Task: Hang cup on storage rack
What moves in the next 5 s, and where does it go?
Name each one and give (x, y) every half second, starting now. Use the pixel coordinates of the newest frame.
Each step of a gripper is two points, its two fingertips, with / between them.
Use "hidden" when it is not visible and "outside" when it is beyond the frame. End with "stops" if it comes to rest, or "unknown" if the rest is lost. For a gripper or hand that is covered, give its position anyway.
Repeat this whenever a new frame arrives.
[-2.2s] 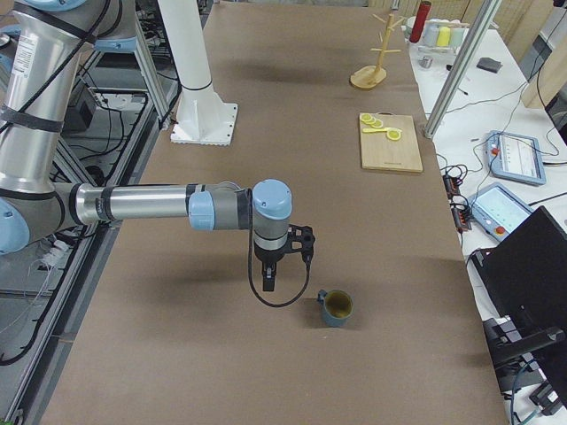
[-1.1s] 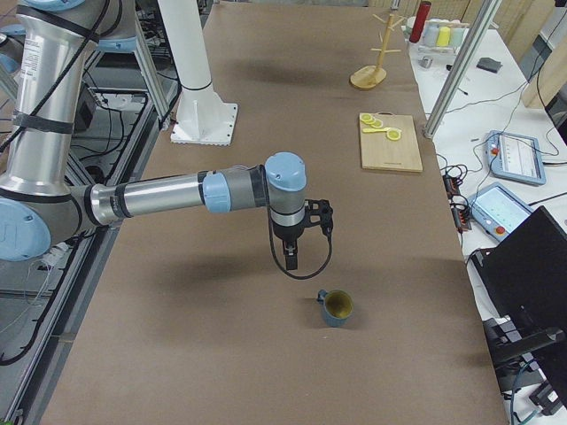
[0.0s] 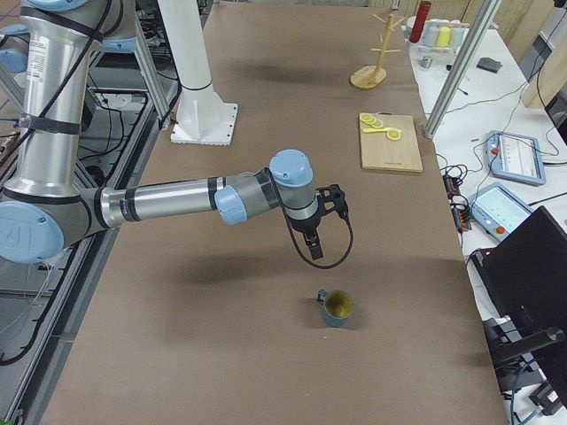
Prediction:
robot's right gripper: (308, 229)/(318, 256) (313, 246)/(323, 273) (303, 261)/(315, 288) (300, 266)/(312, 291) (306, 268)/(319, 292) (307, 273)/(320, 296) (306, 270)/(318, 293) (326, 258)/(334, 284) (350, 258)/(351, 286) (345, 279)/(344, 303) (342, 288)/(342, 305)

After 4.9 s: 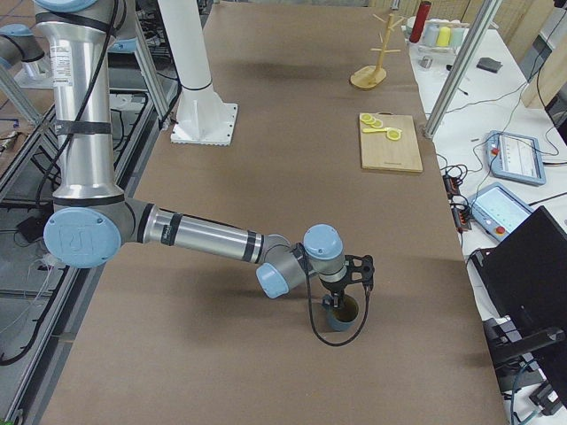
blue mug with yellow interior: (342, 313) (345, 303) (348, 292) (349, 269) (341, 210) (334, 154) (328, 139) (322, 124) (316, 110) (312, 108) (311, 110)
robot's right gripper: (342, 288)/(342, 305) (343, 297)/(343, 300) (345, 293)/(345, 295) (355, 251)/(355, 252) (350, 179)/(350, 180) (340, 141)/(339, 142) (328, 122)/(327, 123) (329, 109)/(328, 109) (325, 103)/(324, 103) (321, 102)/(320, 102) (321, 101)/(320, 101)

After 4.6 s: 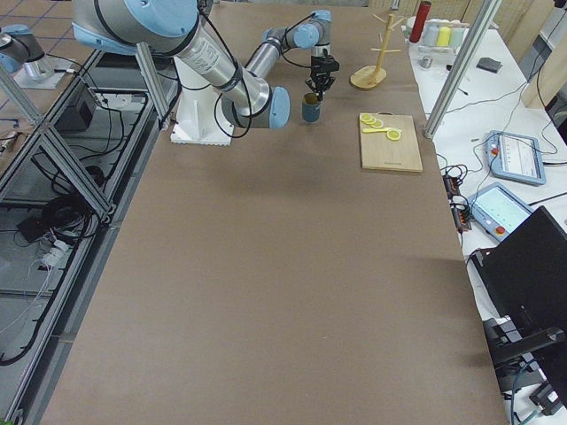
robot's left gripper: outside outside/(319, 0) outside/(319, 0) outside/(319, 0) outside/(319, 0) outside/(319, 0) outside/(323, 0) (338, 9)/(330, 14) (339, 28)/(330, 32) (338, 54)/(328, 59) (336, 69)/(326, 74)
robot's right gripper: (320, 102)/(319, 102) (321, 101)/(320, 101) (322, 107)/(321, 107) (321, 109)/(321, 109) (322, 108)/(321, 108) (332, 99)/(319, 103) (347, 103)/(334, 112) (352, 124)/(345, 137) (355, 155)/(354, 171) (346, 195)/(350, 216) (319, 246)/(326, 275)

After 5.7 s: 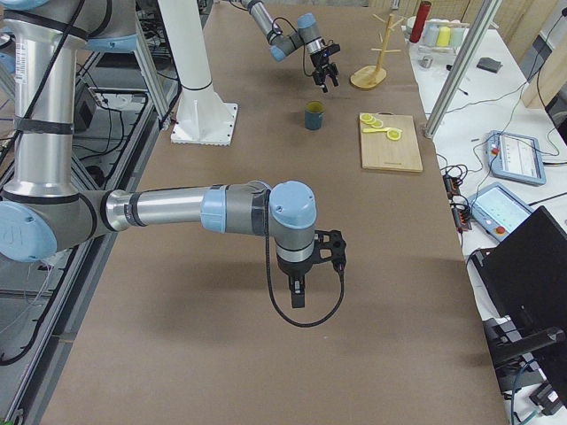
robot's left gripper: (336, 89)/(326, 95) (329, 97)/(319, 103) (322, 103)/(312, 109) (318, 109)/(311, 113) (317, 110)/(312, 114) (319, 111)/(313, 114) (324, 108)/(318, 111) (326, 109)/(320, 112) stops

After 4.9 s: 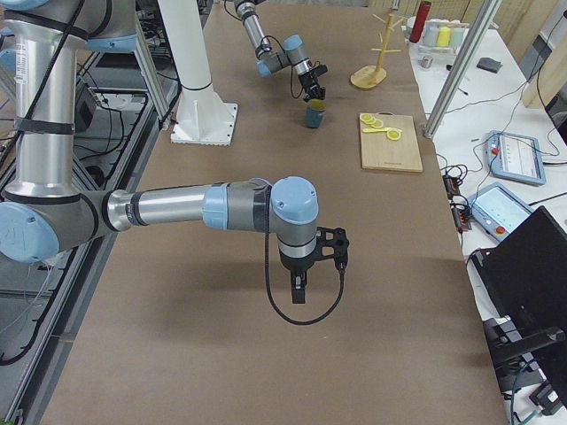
blue mug with yellow interior: (315, 113) (321, 105) (327, 97) (338, 88) (352, 77) (367, 67) (378, 53) (390, 39) (393, 36) stops
robot's left gripper: (324, 113)/(323, 113) (325, 109)/(325, 110) (326, 105)/(325, 105) (331, 100)/(331, 100) (341, 91)/(341, 90) (355, 80)/(356, 79) (368, 69)/(369, 68) (378, 53)/(379, 52) (383, 50)/(384, 49) stops
robot's right gripper: (300, 265)/(300, 298) (301, 264)/(301, 297) (300, 265)/(300, 299) (297, 271)/(296, 304) (305, 273)/(304, 304) (311, 275)/(310, 305) (312, 274)/(311, 304) (314, 272)/(314, 302) (317, 270)/(317, 300) stops

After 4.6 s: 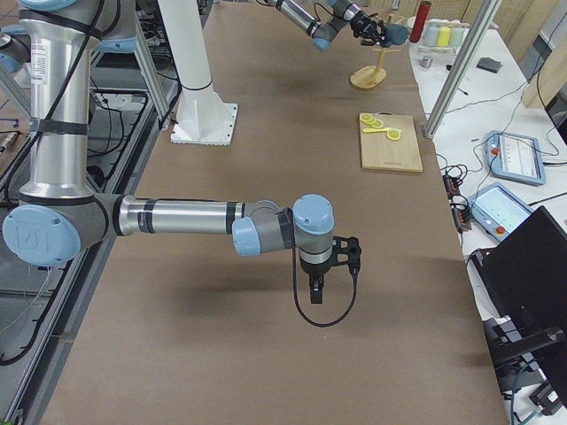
robot's left gripper: (385, 48)/(386, 48) (384, 48)/(385, 47) (381, 48)/(382, 47) (380, 48)/(380, 47) (380, 49)/(380, 48) (379, 49)/(380, 48) (376, 53)/(383, 44) (370, 53)/(383, 37) (359, 46)/(373, 29) (344, 42)/(354, 25) (332, 42)/(330, 32)

